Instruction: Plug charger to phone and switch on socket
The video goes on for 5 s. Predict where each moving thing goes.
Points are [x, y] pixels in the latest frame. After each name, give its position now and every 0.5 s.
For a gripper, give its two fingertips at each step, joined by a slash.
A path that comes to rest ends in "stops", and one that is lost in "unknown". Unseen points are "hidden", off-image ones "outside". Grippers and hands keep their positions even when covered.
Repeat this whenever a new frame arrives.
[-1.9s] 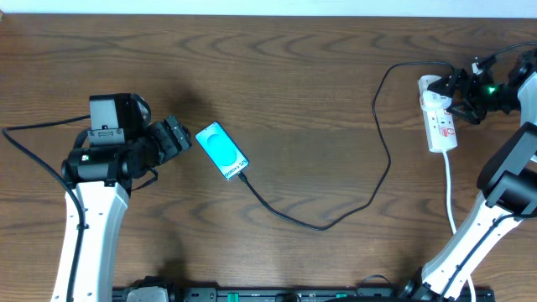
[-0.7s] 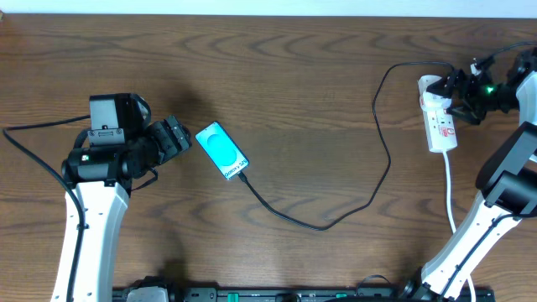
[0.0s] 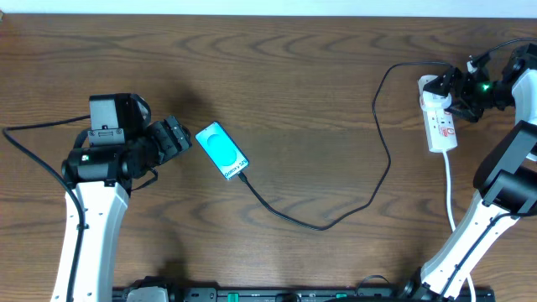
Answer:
robot's left gripper: [154, 152]/[187, 132] [154, 152]/[187, 132] [154, 153]/[187, 133] [154, 153]/[187, 133] [154, 152]/[187, 133] [152, 140]/[185, 121] [151, 138]/[184, 119] [151, 138]/[184, 119] [151, 138]/[184, 119] [151, 138]/[184, 119] [141, 148]/[176, 128]
robot's right gripper: [425, 88]/[445, 107] [425, 87]/[445, 106] [433, 89]/[451, 110] [449, 79]/[467, 102] [473, 69]/[496, 91] [513, 50]/outside [514, 56]/outside stops

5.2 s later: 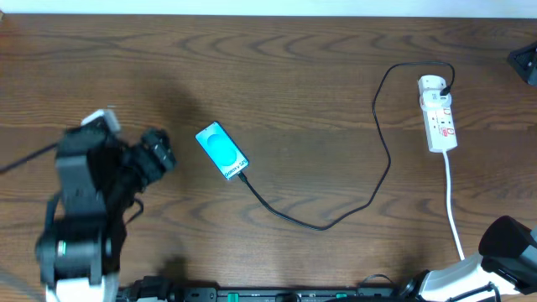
robot's left gripper: [125, 154]/[164, 134] [113, 163]/[154, 154] [109, 163]/[148, 156] [126, 180]/[159, 166] stops
robot's right gripper: [515, 57]/outside [515, 57]/outside [515, 57]/outside [515, 57]/outside [515, 57]/outside [515, 57]/outside [515, 58]/outside [453, 29]/[509, 13] [408, 86]/[464, 57] [400, 141]/[460, 121] [384, 171]/[437, 157]

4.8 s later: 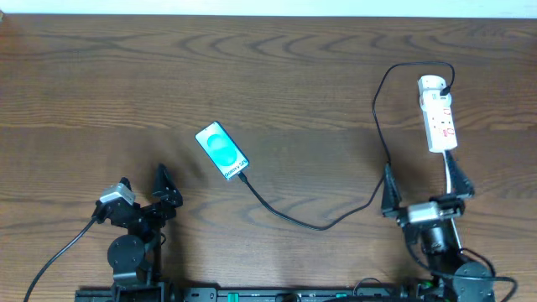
robot's right gripper: [387, 166]/[442, 152] [381, 173]/[430, 157] [371, 183]/[415, 164] [371, 183]/[415, 164] [371, 183]/[415, 164] [371, 183]/[415, 164] [372, 182]/[416, 163] [371, 182]/[416, 165] [409, 166]/[452, 175] [405, 170]/[453, 174] [402, 171]/[451, 172]

